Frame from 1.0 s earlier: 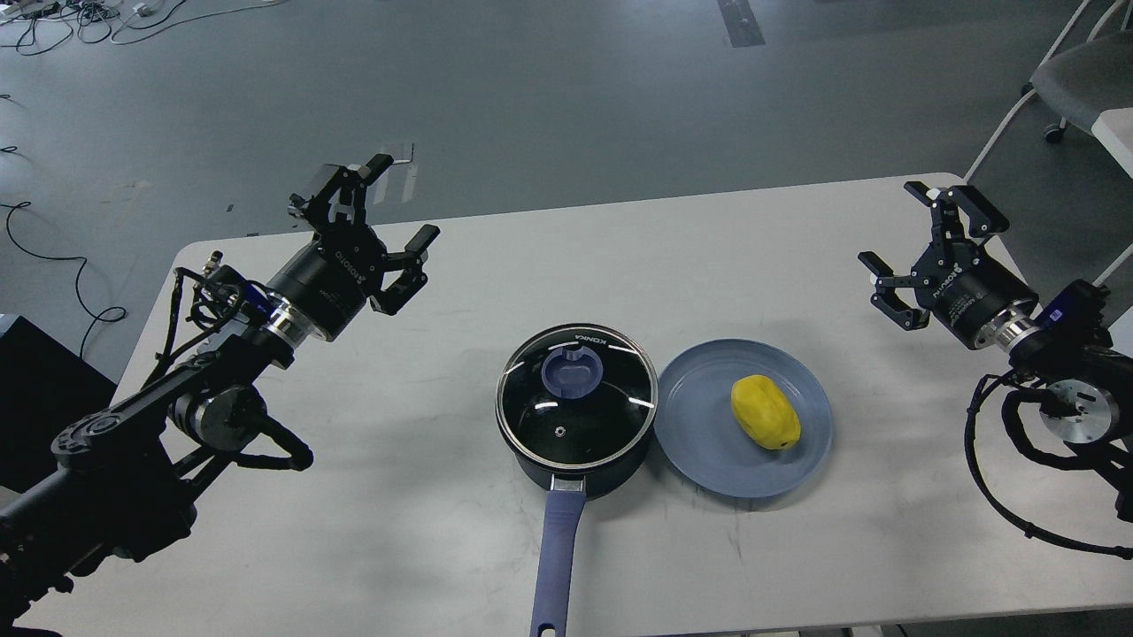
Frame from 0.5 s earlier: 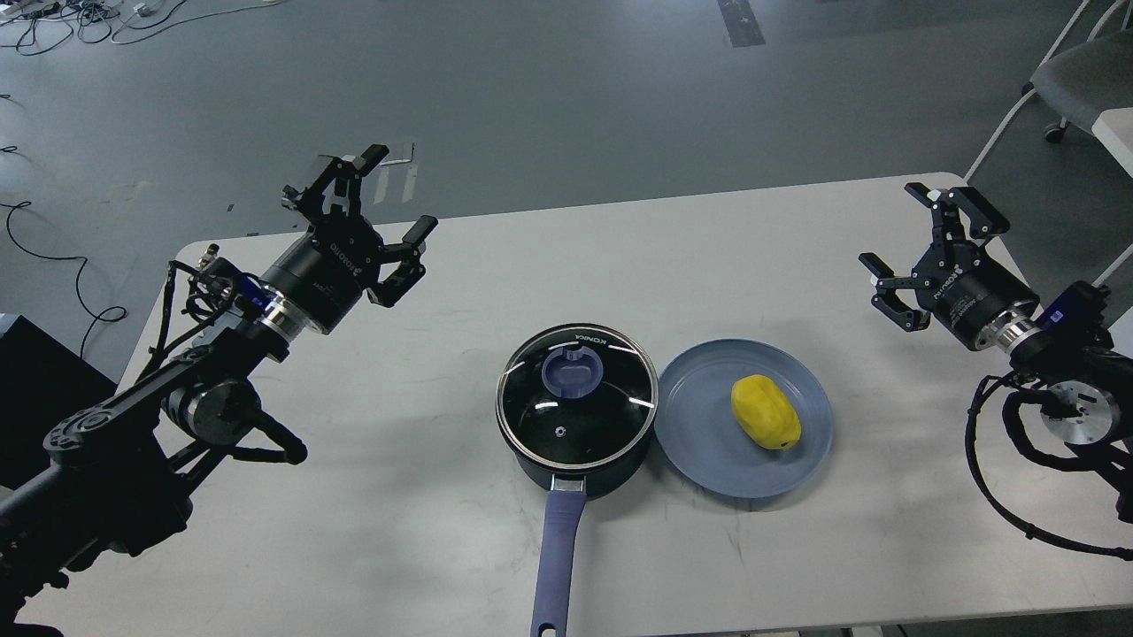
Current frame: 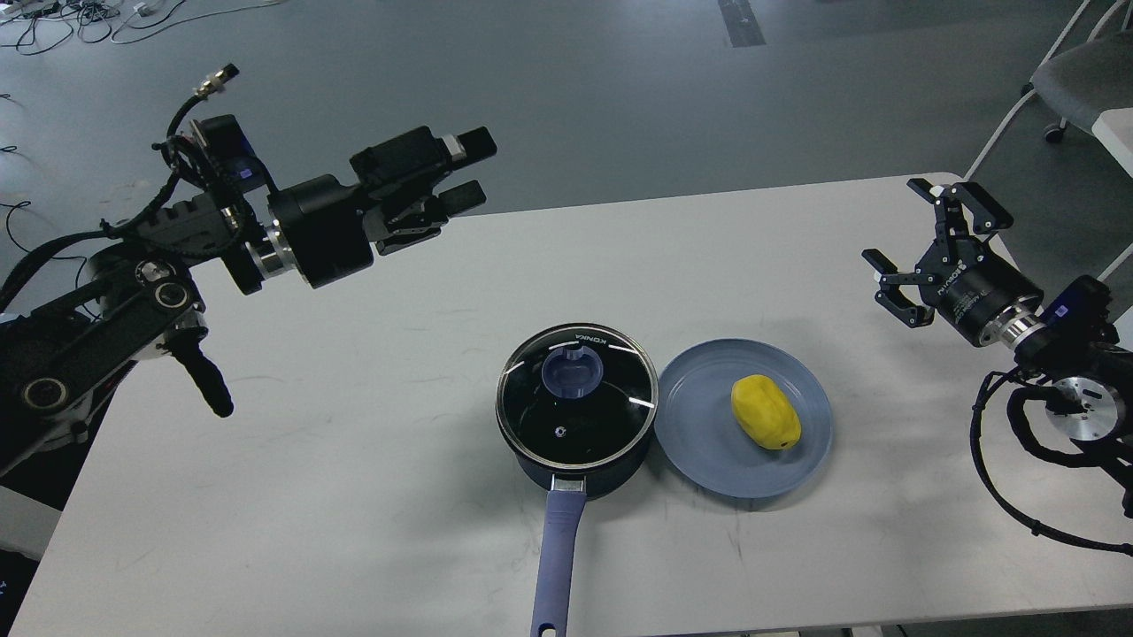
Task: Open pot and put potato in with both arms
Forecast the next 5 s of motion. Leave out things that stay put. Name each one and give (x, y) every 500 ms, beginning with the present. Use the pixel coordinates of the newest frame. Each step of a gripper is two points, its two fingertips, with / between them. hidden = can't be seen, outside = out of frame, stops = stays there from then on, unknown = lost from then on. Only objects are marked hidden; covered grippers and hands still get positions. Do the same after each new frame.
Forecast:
glass lid with blue knob: (577, 395) (577, 395) (577, 395) (577, 395) (575, 366) (416, 345) (348, 421) (343, 436) stops
robot's left gripper: (504, 147)/(493, 188) (614, 360)/(575, 301) (603, 391)/(566, 332) (600, 395)/(576, 356) (597, 372)/(580, 341) (435, 334)/(413, 307) (367, 412)/(342, 391) (363, 442)/(315, 408) (348, 275)/(307, 282) (304, 82)/(329, 154) (302, 80)/(329, 153)
robot's right gripper: (918, 181)/(872, 245) (920, 183)/(874, 247) (920, 185)/(875, 250) (919, 187)/(875, 252) (919, 188)/(875, 252) (918, 187)/(874, 251) (916, 188)/(873, 253) (915, 191)/(872, 255) (857, 157)/(860, 219) (756, 338)/(803, 317) (748, 405)/(792, 373)

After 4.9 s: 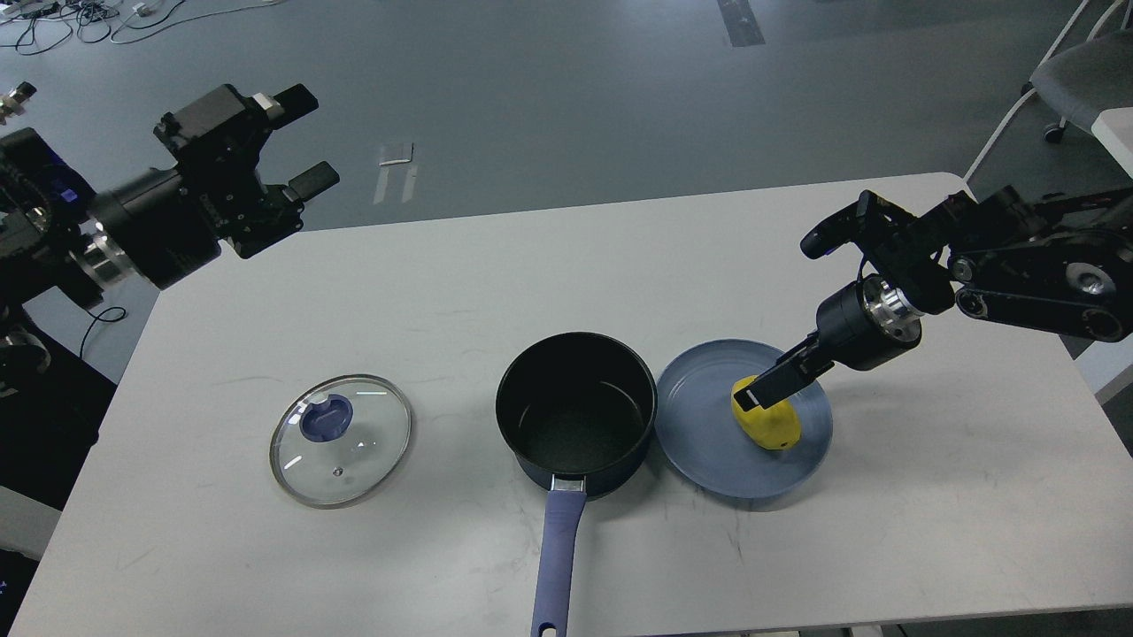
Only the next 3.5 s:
yellow potato: (765, 412) (765, 412) (756, 393) (673, 315) (579, 372) (582, 395) (582, 420) (584, 435)
robot's left gripper: (302, 81)/(330, 154) (296, 74)/(324, 147) (293, 72)/(322, 146) (291, 73)/(320, 147) (287, 72)/(317, 147) stops
robot's right gripper: (744, 400)/(788, 368) (746, 419)/(787, 389) (748, 405)/(760, 395) (655, 323)/(668, 313) (565, 383)/(583, 370) (563, 403)/(589, 383) (564, 409)/(609, 374) (625, 113)/(672, 137)

